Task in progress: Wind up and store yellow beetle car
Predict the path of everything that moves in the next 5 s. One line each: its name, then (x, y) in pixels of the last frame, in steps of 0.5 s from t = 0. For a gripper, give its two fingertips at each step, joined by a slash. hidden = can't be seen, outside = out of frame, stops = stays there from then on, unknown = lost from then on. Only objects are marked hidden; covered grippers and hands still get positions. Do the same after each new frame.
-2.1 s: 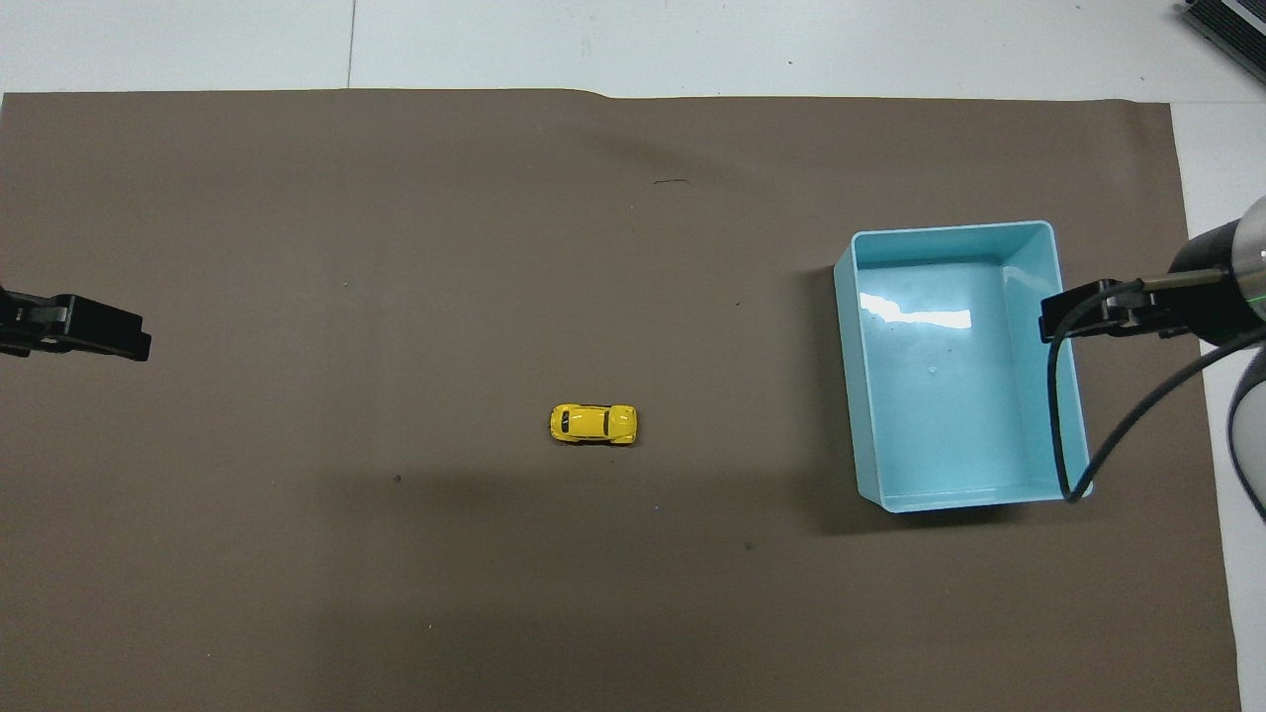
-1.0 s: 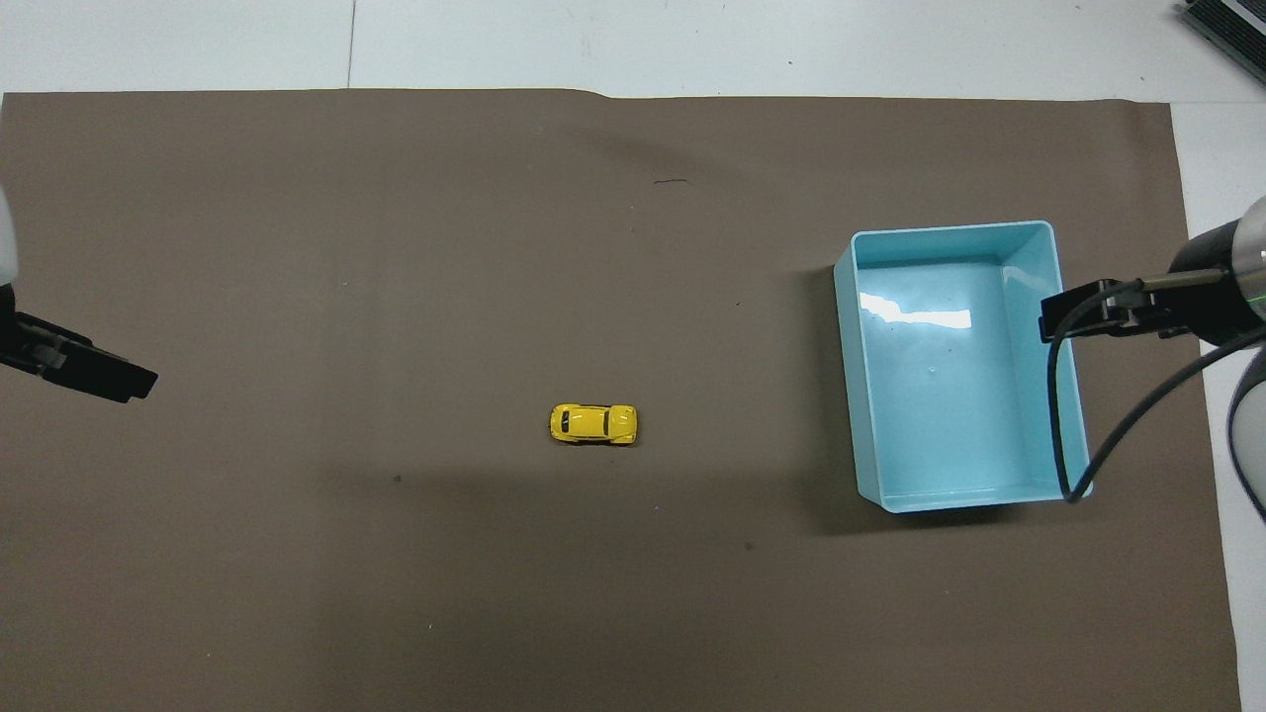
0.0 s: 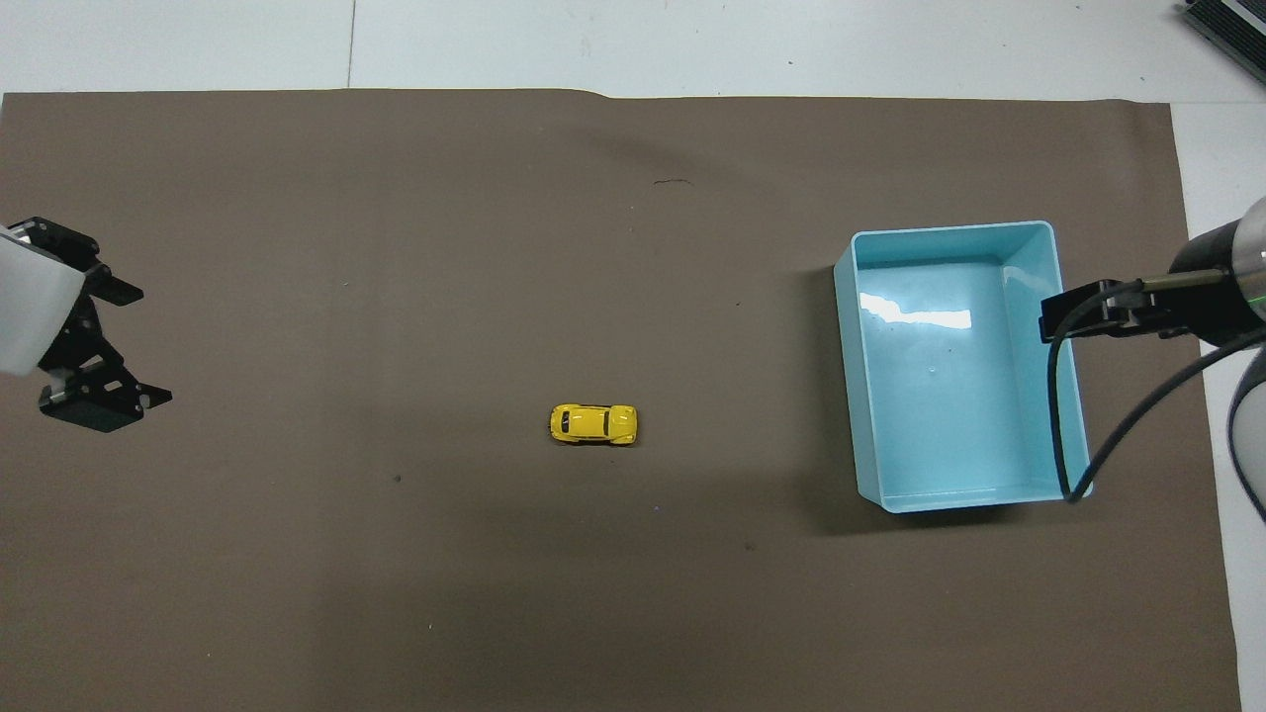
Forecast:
yellow beetle toy car: (594, 423) (594, 423) (594, 423) (594, 423) (594, 423) (594, 423) (594, 423) hidden (582, 423) (560, 423) (518, 423)
robot's left gripper: (202, 388)/(184, 292) (335, 389)/(326, 299) (440, 400)/(436, 319) (538, 413)/(531, 339) (590, 447)/(579, 379) (598, 461)/(587, 393) (600, 451)/(593, 408) (599, 446)/(594, 413) (590, 442)/(587, 409) (558, 441)/(556, 408) (513, 438)/(512, 405)

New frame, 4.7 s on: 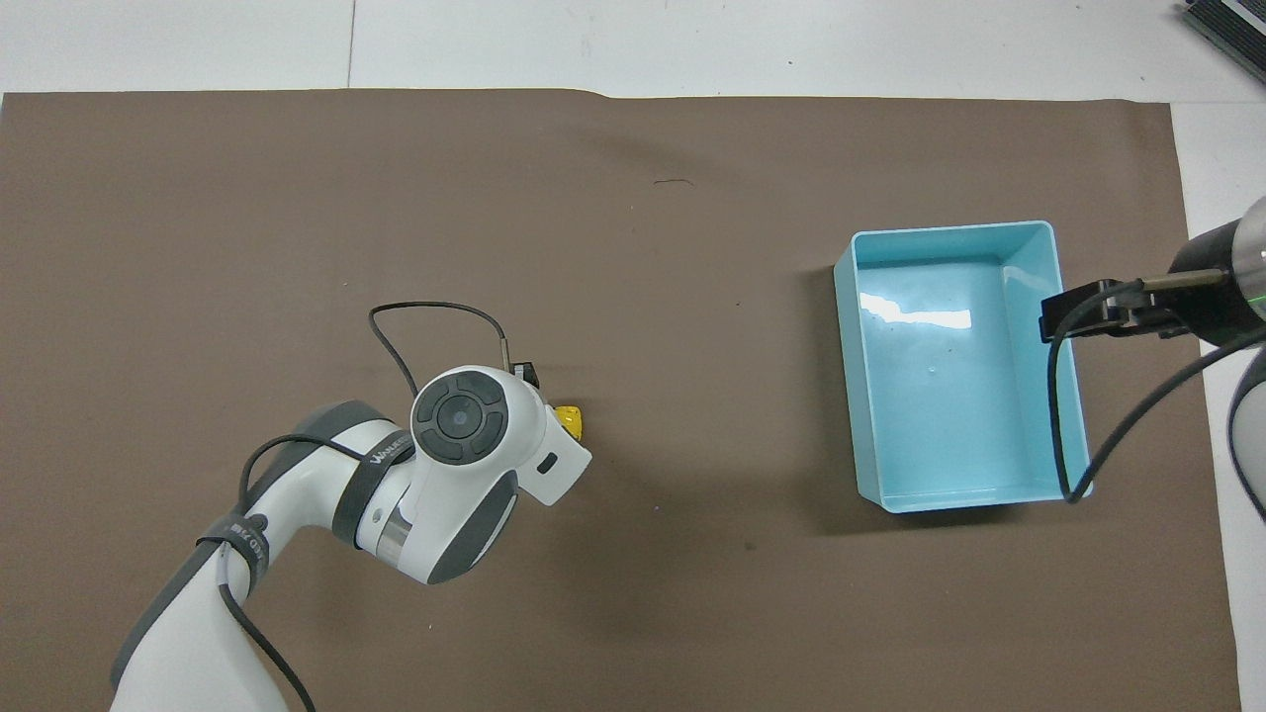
yellow beetle toy car: (540, 423) (499, 423) (451, 421) (427, 419) (604, 448) (760, 476) (811, 488) stops
robot's left gripper: (536, 439)/(534, 406) (494, 437)/(494, 404) (447, 434)/(447, 400) (411, 431)/(413, 398) (391, 431)/(397, 358) (328, 385)/(303, 311) (264, 328)/(190, 284) (192, 291)/(95, 280) (161, 314)/(54, 310) (153, 311)/(43, 317) (129, 311)/(19, 320)
robot's right gripper: (1161, 325)/(1050, 329) (1161, 325)/(1050, 329) (1161, 325)/(1050, 329) (1161, 325)/(1050, 329) (1159, 325)/(1049, 329) (1158, 325)/(1048, 330) (1154, 320)/(1046, 334) (1135, 309)/(1039, 355) (1061, 335)/(1005, 422) (1006, 360)/(1002, 466) (919, 403)/(930, 499)

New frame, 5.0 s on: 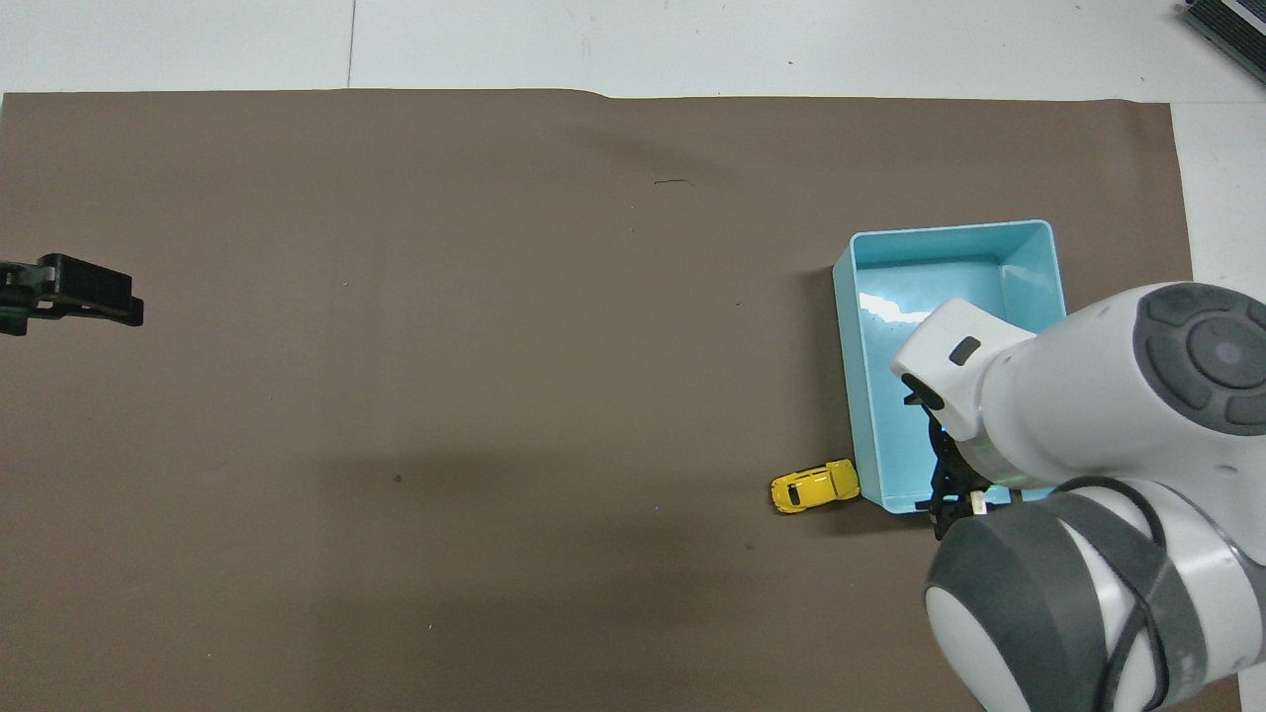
yellow beetle toy car: (815, 487) (815, 487) (815, 487) (815, 487) (815, 487) (815, 487) (812, 482) (799, 445) (851, 387) (937, 364) (973, 364)
robot's right gripper: (919, 403)/(929, 499) (873, 418)/(889, 506) (848, 435)/(864, 517) (832, 442)/(847, 520) (813, 450)/(829, 522) (809, 468)/(819, 507) (797, 456)/(806, 489) (788, 406)/(797, 441) (852, 364)/(857, 402) (959, 344)/(961, 381) (976, 347)/(976, 382)

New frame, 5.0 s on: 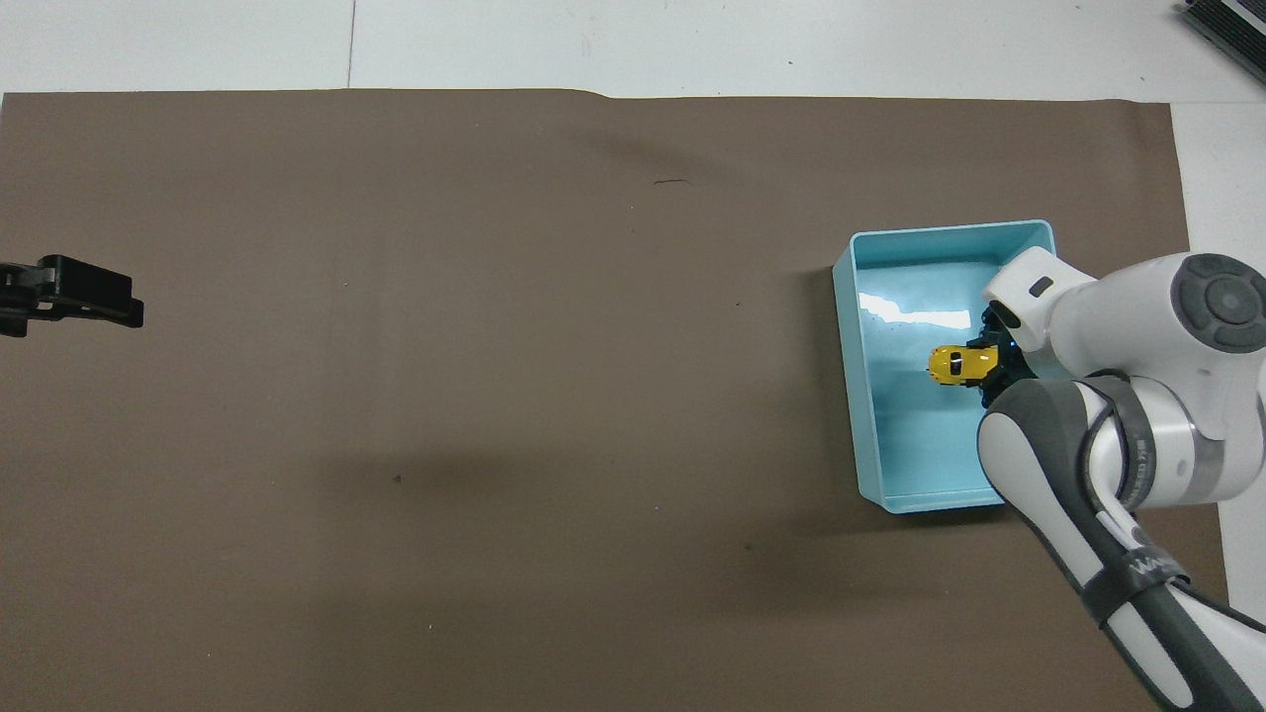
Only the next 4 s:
yellow beetle toy car: (973, 364) (955, 368) (942, 373) stops
robot's right gripper: (976, 347)/(976, 382) (947, 351)/(947, 384) (940, 335)/(941, 394) (951, 300)/(937, 372) (1005, 281)/(955, 345) (1062, 271)/(975, 304) (1069, 282)/(972, 289) (1072, 275)/(974, 279) (1060, 278)/(965, 280)

